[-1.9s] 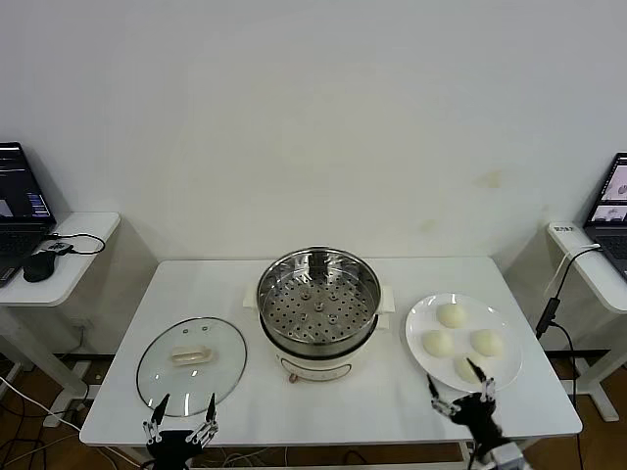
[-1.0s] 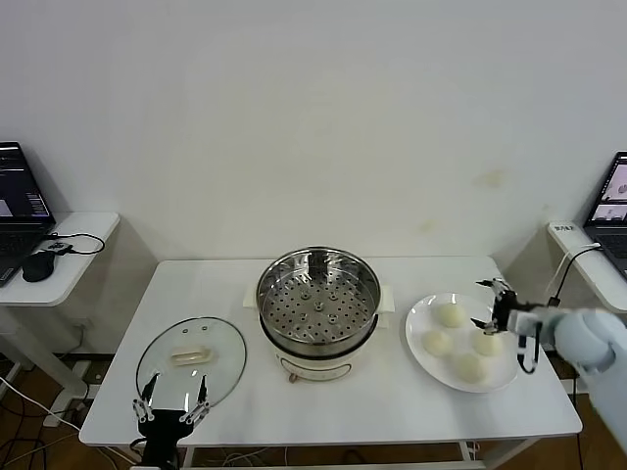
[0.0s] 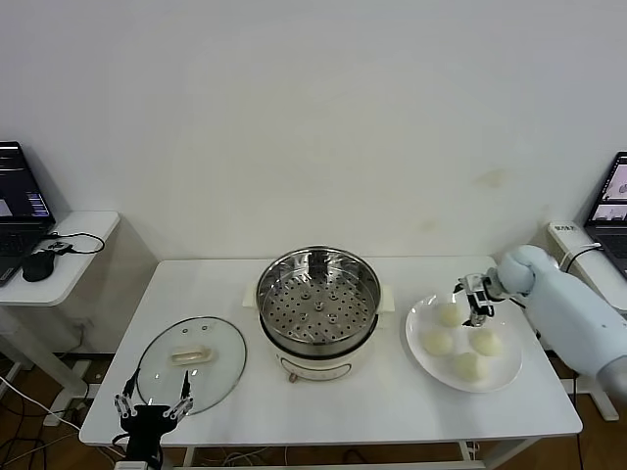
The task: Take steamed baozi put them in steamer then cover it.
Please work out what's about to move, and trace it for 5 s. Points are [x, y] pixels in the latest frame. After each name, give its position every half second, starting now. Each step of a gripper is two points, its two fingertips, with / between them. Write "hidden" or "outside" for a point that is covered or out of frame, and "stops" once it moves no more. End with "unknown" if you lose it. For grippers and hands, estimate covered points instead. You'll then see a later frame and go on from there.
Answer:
white baozi: [452, 314] [453, 313] [454, 312] [452, 286] [403, 246] [359, 252] [319, 269] [311, 275] stops
robot's left gripper: [138, 369]/[186, 371] [137, 368]/[185, 371] [138, 370]/[186, 372] [139, 365]/[187, 368] [136, 362]/[185, 365] [127, 363]/[177, 364] [125, 362]/[175, 364] [126, 362]/[176, 363] [125, 357]/[175, 359] [123, 351]/[173, 354] [125, 350]/[174, 354]
robot's right gripper: [452, 298]/[460, 328] [446, 303]/[453, 328] [450, 302]/[456, 324] [444, 269]/[450, 293] [379, 230]/[389, 255] [315, 254]/[333, 275] [300, 270]/[322, 284] [300, 277]/[326, 290] [309, 262]/[338, 283] [383, 253]/[403, 286] [443, 295]/[456, 331]

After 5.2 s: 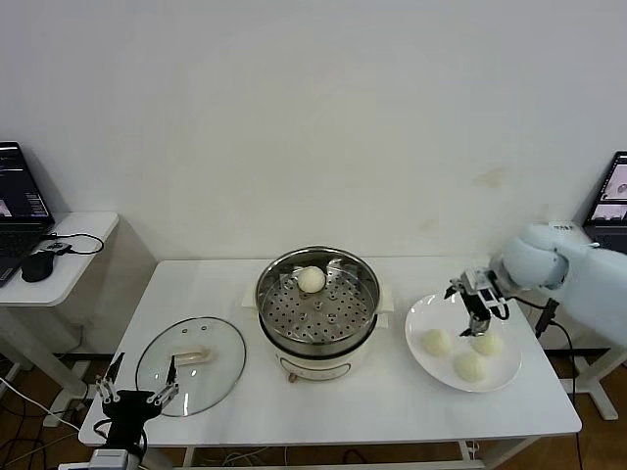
white baozi: [438, 342] [438, 342] [438, 342] [437, 340] [441, 315] [378, 287] [319, 271] [289, 295] [283, 302] stops
robot's left gripper: [121, 353]/[171, 356] [114, 356]/[165, 358] [113, 356]/[164, 358] [114, 356]/[164, 358] [116, 352]/[167, 355] [114, 350]/[165, 352] [100, 351]/[153, 352] [96, 352]/[150, 352] [97, 347]/[151, 348] [106, 344]/[158, 347] [113, 345]/[164, 349]
robot's right gripper: [450, 308]/[463, 343] [442, 323]/[453, 357] [433, 328]/[443, 360] [433, 333]/[439, 354] [436, 296]/[442, 318] [376, 243]/[381, 268] [309, 270]/[313, 294] [286, 290]/[288, 314] [289, 283]/[292, 317] [362, 264]/[374, 300] [450, 301]/[465, 338]

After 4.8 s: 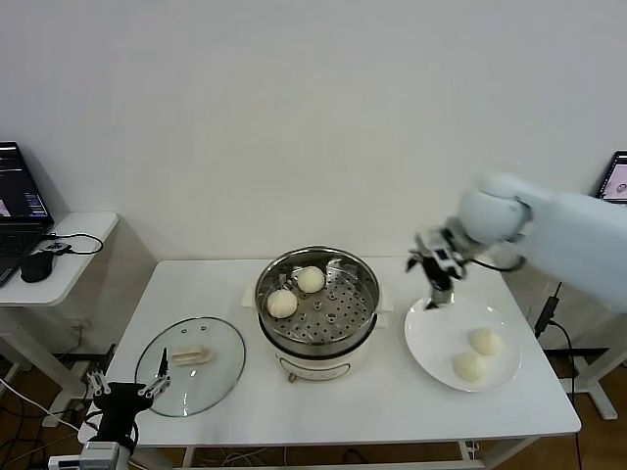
white baozi: [471, 367] [471, 367] [472, 366] [472, 365] [445, 336] [410, 299] [375, 262] [352, 277] [331, 305] [320, 323] [324, 327]
robot's left gripper: [112, 345]/[163, 348] [113, 349]/[163, 353] [106, 355]/[156, 359] [103, 355]/[154, 358] [104, 354]/[154, 357] [105, 347]/[156, 351] [100, 348]/[152, 350] [87, 353]/[141, 353] [84, 353]/[139, 353] [89, 353]/[142, 352] [83, 347]/[138, 347]
robot's right gripper: [422, 282]/[437, 319] [471, 328]/[485, 365] [477, 346]/[490, 382] [470, 354]/[480, 386] [471, 349]/[479, 376] [456, 288]/[461, 315] [374, 241]/[382, 269] [316, 282]/[334, 306] [301, 308]/[327, 324] [311, 320]/[341, 334] [318, 282]/[350, 305]

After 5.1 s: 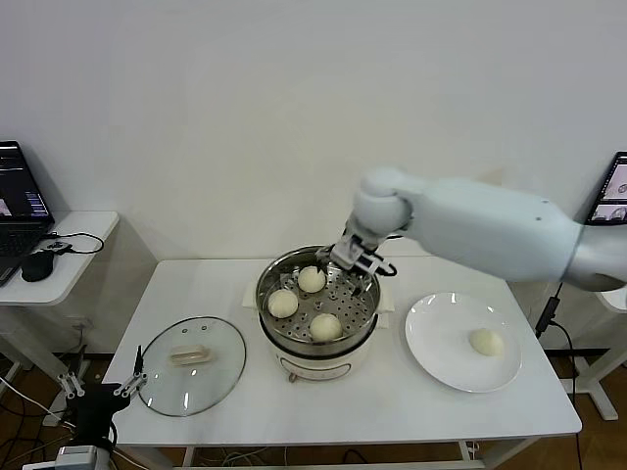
white baozi: [487, 342] [487, 342] [487, 342] [487, 342] [487, 341] [487, 336] [475, 314] [413, 275] [356, 272] [341, 290] [341, 295]
robot's left gripper: [83, 345]/[138, 346] [87, 340]/[141, 342] [93, 341]/[146, 344] [89, 343]/[142, 346] [87, 343]/[141, 346] [87, 343]/[141, 345] [91, 340]/[145, 343] stops
robot's right gripper: [325, 271]/[355, 297] [409, 255]/[426, 289] [479, 294]/[490, 328] [495, 323]/[505, 357] [487, 327]/[495, 360] [485, 331]/[490, 354] [482, 301]/[487, 325] [415, 249]/[419, 275] [353, 264]/[357, 291] [345, 282]/[349, 307] [344, 273]/[348, 307]

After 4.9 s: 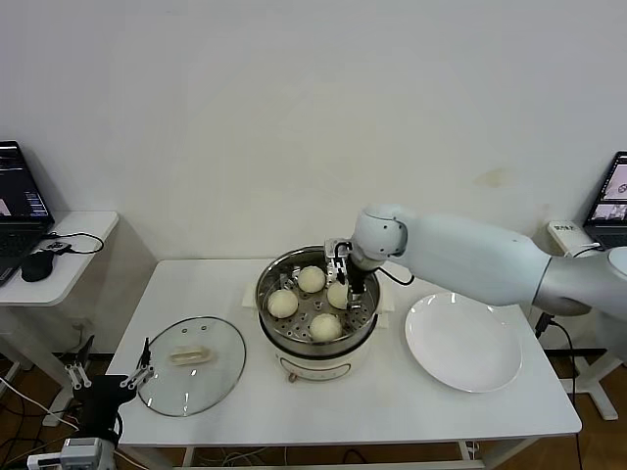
glass lid with cream handle: [191, 366] [191, 366] [191, 366] [191, 366] [191, 366] [191, 366] [191, 366] [191, 366] [191, 366] [182, 361] [164, 347]
robot's left gripper: [91, 336]/[145, 338] [94, 335]/[147, 337] [105, 340]/[157, 342] [113, 343]/[164, 345] [116, 348]/[154, 365] [161, 351]/[177, 374] [178, 340]/[188, 363] [180, 325]/[188, 349] [184, 323]/[190, 340] [185, 333]/[186, 336] [163, 318]/[164, 320]
robot's right gripper: [344, 278]/[348, 310] [346, 255]/[347, 292] [349, 236]/[331, 271] [411, 243]/[373, 263] [484, 312]/[443, 317] [508, 349]/[466, 350] [511, 371]/[470, 370] [510, 381]/[469, 380] [504, 384]/[464, 384] [501, 384]/[460, 384] [498, 381]/[457, 383]

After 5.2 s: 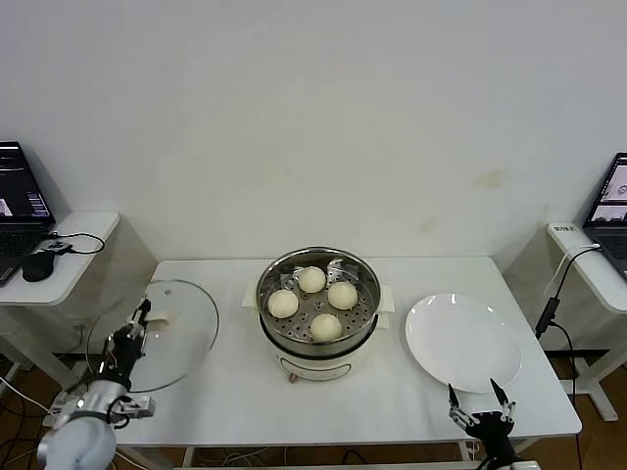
glass lid with cream handle: [152, 336] [177, 298] [244, 285] [284, 288] [315, 290] [315, 291] stops
robot's left gripper: [149, 304]/[151, 306] [161, 259]/[163, 262] [231, 245]/[233, 248] [296, 244]/[296, 247] [315, 248]/[315, 251] [314, 251]/[314, 253] [317, 254]/[317, 257] [320, 256]/[320, 259] [315, 247]/[317, 266] [280, 259]/[292, 290] [204, 316]/[246, 335]
robot's right gripper: [493, 381]/[453, 383] [480, 381]/[440, 385] [470, 380]/[431, 385] [468, 380]/[429, 386] [465, 382]/[426, 388] [463, 383]/[424, 389] stops

